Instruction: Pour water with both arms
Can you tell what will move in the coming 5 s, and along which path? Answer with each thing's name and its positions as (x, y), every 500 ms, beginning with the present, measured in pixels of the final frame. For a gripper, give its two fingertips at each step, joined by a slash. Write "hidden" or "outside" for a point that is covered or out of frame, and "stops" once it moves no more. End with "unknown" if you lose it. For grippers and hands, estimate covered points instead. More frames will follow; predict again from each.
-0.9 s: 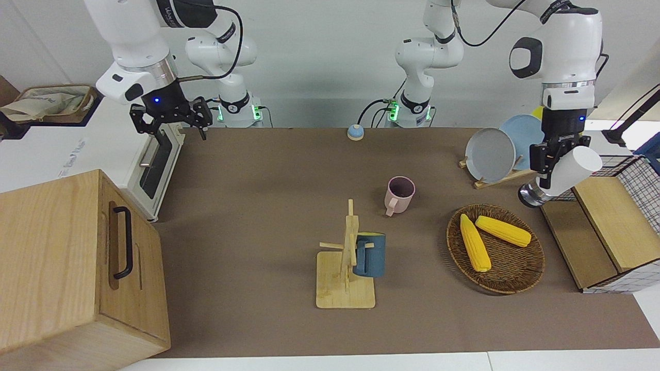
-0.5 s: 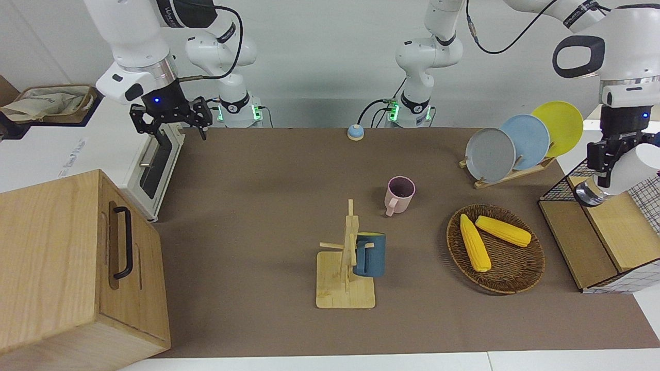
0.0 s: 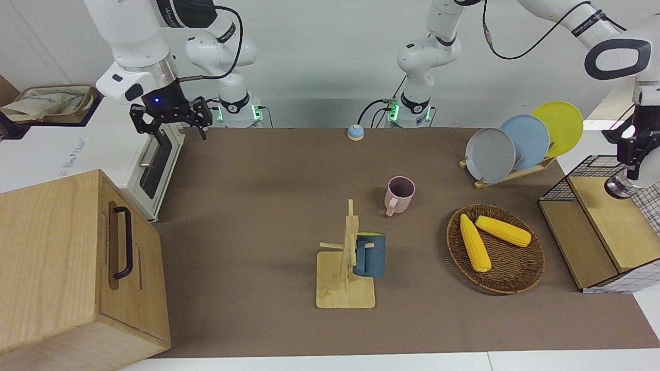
white bottle with steel cap: (653, 167) (654, 174) (650, 178) stops
right gripper: (632, 179)/(656, 166) (634, 185)/(657, 172) (631, 189)/(655, 176) (629, 192)/(653, 179) (626, 189)/(657, 178) (623, 183)/(655, 175) (619, 177)/(651, 171) (611, 167)/(643, 164) (603, 151)/(635, 151) (568, 146)/(602, 146) (522, 154)/(557, 150)

